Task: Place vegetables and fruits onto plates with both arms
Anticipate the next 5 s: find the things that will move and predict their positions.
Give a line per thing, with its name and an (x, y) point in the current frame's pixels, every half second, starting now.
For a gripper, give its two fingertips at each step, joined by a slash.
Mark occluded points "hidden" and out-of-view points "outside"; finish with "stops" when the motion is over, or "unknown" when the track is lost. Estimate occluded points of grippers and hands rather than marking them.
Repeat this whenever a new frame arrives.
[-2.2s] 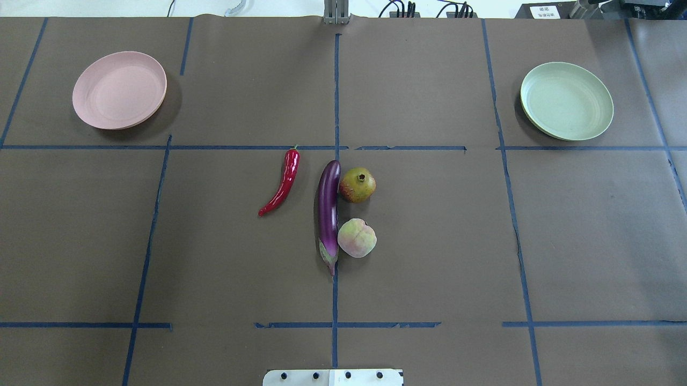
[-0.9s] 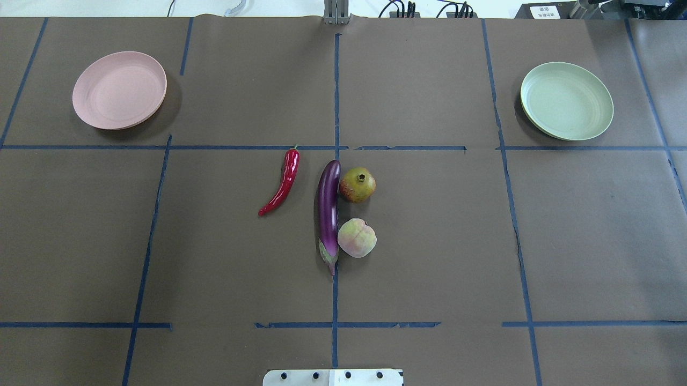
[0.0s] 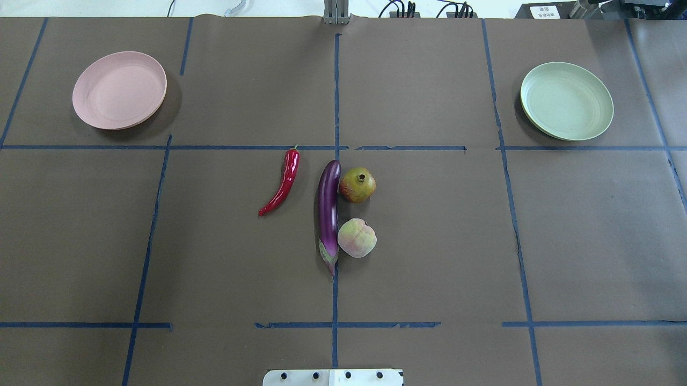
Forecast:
pale peach: (356, 238) (356, 238) (356, 238) (356, 238) (356, 238) (356, 238) (357, 240) (357, 241) (409, 200) (464, 156) (518, 112)
robot's left gripper: outside outside outside outside outside outside outside outside outside outside (61, 163)/(92, 164)
robot's right gripper: outside (671, 211)/outside (554, 206)/(593, 217) (413, 208)/(454, 228) (354, 197)/(388, 224) (348, 206)/(379, 233) (348, 218)/(379, 245) (348, 225)/(377, 249) (364, 209)/(393, 234) (416, 155)/(448, 178) (499, 102)/(535, 115)

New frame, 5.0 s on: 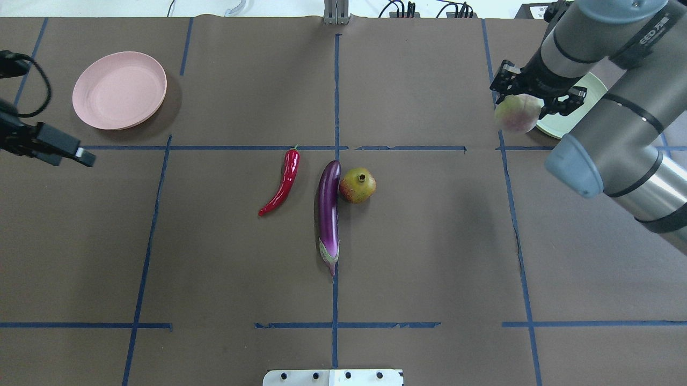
purple eggplant: (328, 216) (328, 216) (328, 216) (328, 216) (328, 216) (328, 216) (321, 207) (248, 140) (166, 80) (132, 72) (109, 68)
pale peach: (517, 113) (560, 87) (576, 84) (570, 95) (570, 104) (568, 112) (565, 117) hidden hidden hidden (567, 116)
robot's left gripper: (59, 163)/(90, 164) (176, 160)/(211, 165) (243, 158)/(280, 163) (287, 183)/(325, 186) (306, 216)/(343, 217) (312, 230)/(345, 231) (315, 214)/(330, 214) (244, 160)/(260, 157) (156, 96)/(169, 95) (108, 76)/(120, 76) (102, 82)/(113, 83)
robot's right gripper: (498, 103)/(534, 116) (551, 75)/(585, 83) (560, 79)/(591, 84) (552, 82)/(589, 88) (553, 77)/(590, 83) (555, 76)/(591, 84) (545, 73)/(580, 86) (474, 96)/(509, 118) (405, 146)/(439, 170) (367, 170)/(401, 194) (358, 168)/(391, 194)

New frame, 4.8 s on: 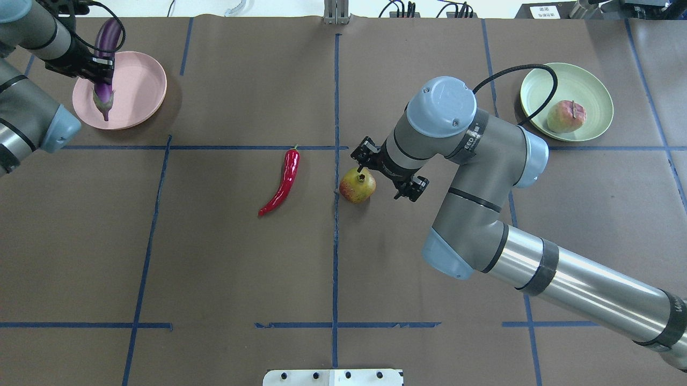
red chili pepper: (283, 183) (283, 183) (283, 183) (283, 183) (283, 183) (283, 183) (280, 180) (265, 160) (187, 112) (142, 92) (139, 91)
red-green pomegranate: (357, 184) (357, 184) (357, 184) (359, 178) (378, 151) (467, 94) (549, 77) (592, 76) (582, 84) (576, 76) (576, 75)
robot's left gripper: (101, 82)/(112, 83) (98, 78)/(120, 79) (92, 71)/(130, 72) (142, 80)/(177, 79) (224, 126)/(257, 130) (276, 161)/(308, 168) (288, 169)/(299, 172) (269, 138)/(280, 141) (190, 92)/(202, 93) (128, 73)/(141, 72) (116, 69)/(145, 65)
robot's right gripper: (361, 171)/(395, 195) (351, 164)/(382, 191) (347, 168)/(377, 194) (344, 176)/(369, 198) (358, 144)/(382, 165) (466, 75)/(494, 92) (562, 65)/(594, 73) (578, 79)/(609, 85) (559, 88)/(597, 93) (543, 67)/(581, 75) (541, 65)/(579, 80)

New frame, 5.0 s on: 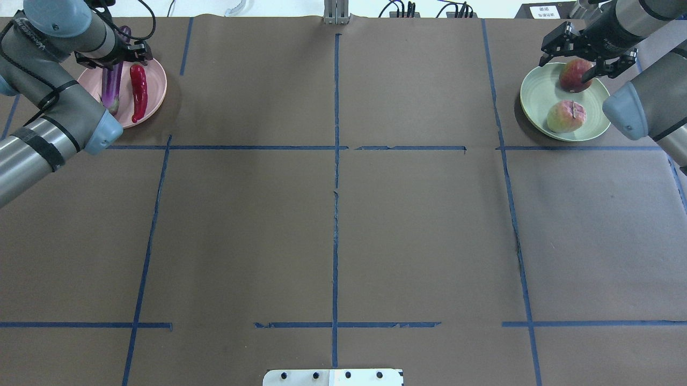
red chili pepper: (138, 91) (139, 90) (126, 96) stops
robot's left gripper: (117, 69)/(145, 65) (97, 56)/(135, 53) (10, 45)/(45, 45) outside outside outside outside outside outside outside outside
robot's right gripper: (540, 65)/(579, 80) (570, 70)/(611, 86) (665, 88)/outside outside outside outside outside outside stops

